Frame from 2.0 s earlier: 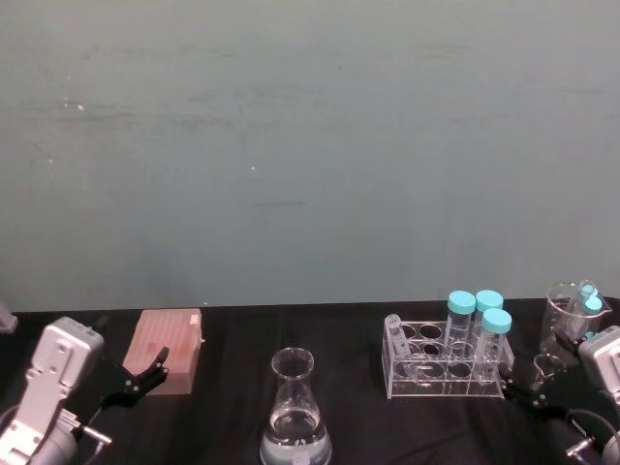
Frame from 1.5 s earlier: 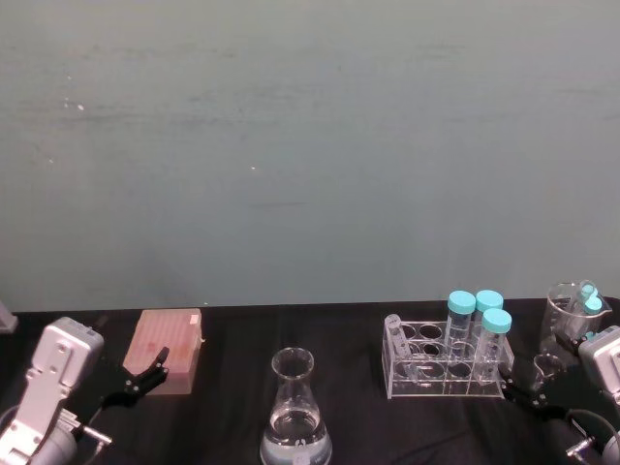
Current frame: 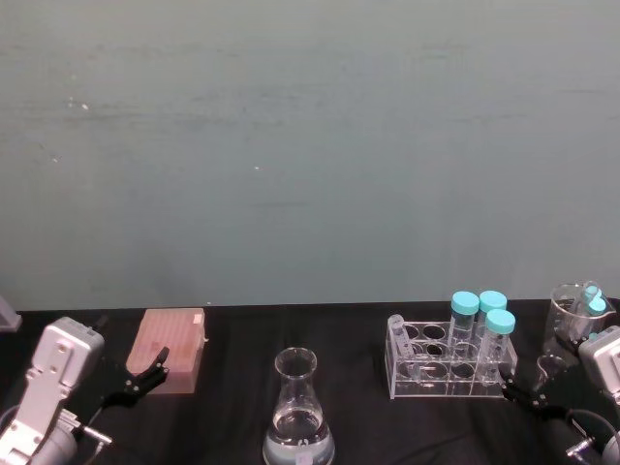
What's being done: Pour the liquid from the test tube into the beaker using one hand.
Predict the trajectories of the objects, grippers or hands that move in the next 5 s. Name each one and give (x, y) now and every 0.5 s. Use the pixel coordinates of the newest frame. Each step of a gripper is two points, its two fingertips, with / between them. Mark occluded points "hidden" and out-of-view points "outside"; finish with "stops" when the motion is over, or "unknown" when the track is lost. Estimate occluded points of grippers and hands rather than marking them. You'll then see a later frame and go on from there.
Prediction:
right gripper: (503, 367)/(559, 335) (468, 345)/(521, 309) (433, 323)/(483, 282) (403, 315)/(450, 272) (385, 322)/(430, 279) (379, 339)/(422, 295) (377, 347)/(419, 305) (376, 350)/(419, 310) (373, 348)/(416, 309) (372, 346)/(414, 311) (379, 342)/(409, 321)

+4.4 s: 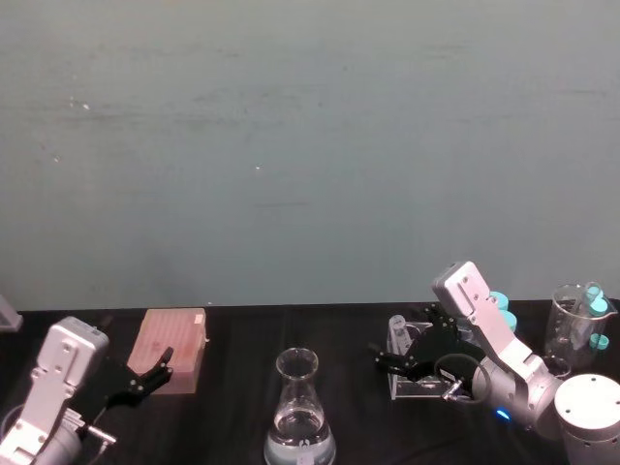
clear uncapped test tube: (406, 349) (405, 352) (404, 356) (408, 356) (410, 353) (408, 345) (409, 327) (406, 307) (381, 318) (356, 328) (349, 322)
right gripper: (371, 347)/(415, 309) (378, 343)/(410, 319) (385, 339)/(406, 329) (390, 338)/(413, 329) (392, 335)/(415, 326) (389, 327)/(411, 317) (390, 306)/(404, 293) (383, 284)/(397, 271) (348, 303)/(360, 286) (313, 322)/(322, 302) (309, 322)/(316, 302)

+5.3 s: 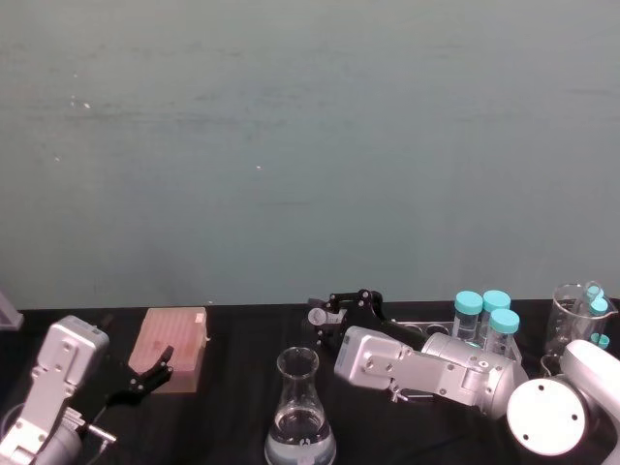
clear uncapped test tube: (346, 319) (342, 312) (345, 309) (355, 308) (352, 305) (342, 303) (337, 301) (331, 300) (330, 299) (328, 298) (325, 296)
right gripper: (306, 323)/(312, 302) (301, 319)/(306, 298) (305, 318)/(309, 297) (317, 318)/(319, 299) (316, 318)/(316, 300) (307, 316)/(306, 299) (303, 316)/(302, 300) (299, 317)/(296, 301) stops

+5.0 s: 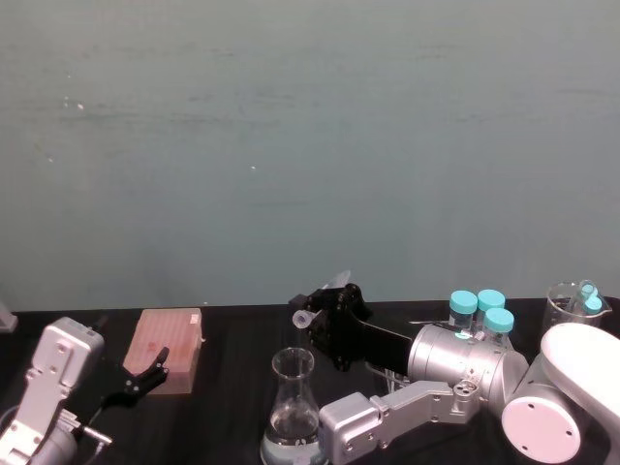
clear uncapped test tube: (325, 296) (323, 295) (325, 294) (327, 294) (328, 295) (330, 297) (332, 294) (331, 292) (329, 292) (325, 292) (335, 288)
right gripper: (295, 316)/(292, 301) (294, 316)/(289, 302) (297, 316)/(292, 302) (299, 316)/(293, 303) (301, 319)/(295, 306) (305, 321)/(298, 309) (306, 320)/(298, 307) (305, 320)/(296, 307) (303, 320)/(295, 308) (300, 321)/(291, 309) (302, 303)/(301, 287)

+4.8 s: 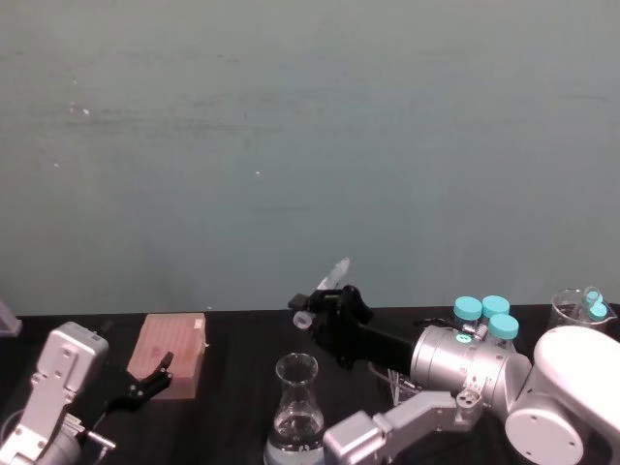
clear uncapped test tube: (325, 290) (351, 285) (389, 289) (412, 310) (419, 317) (419, 320) (418, 323) (417, 329) (416, 336) (415, 339) (413, 344)
right gripper: (297, 317)/(291, 303) (310, 283)/(317, 263) (359, 264)/(374, 249) (391, 282)/(406, 271) (404, 289)/(419, 279) (403, 292)/(419, 282) (402, 295)/(418, 286) (402, 301)/(417, 292) (402, 309)/(420, 302) (400, 314)/(422, 308) (397, 317)/(424, 305)

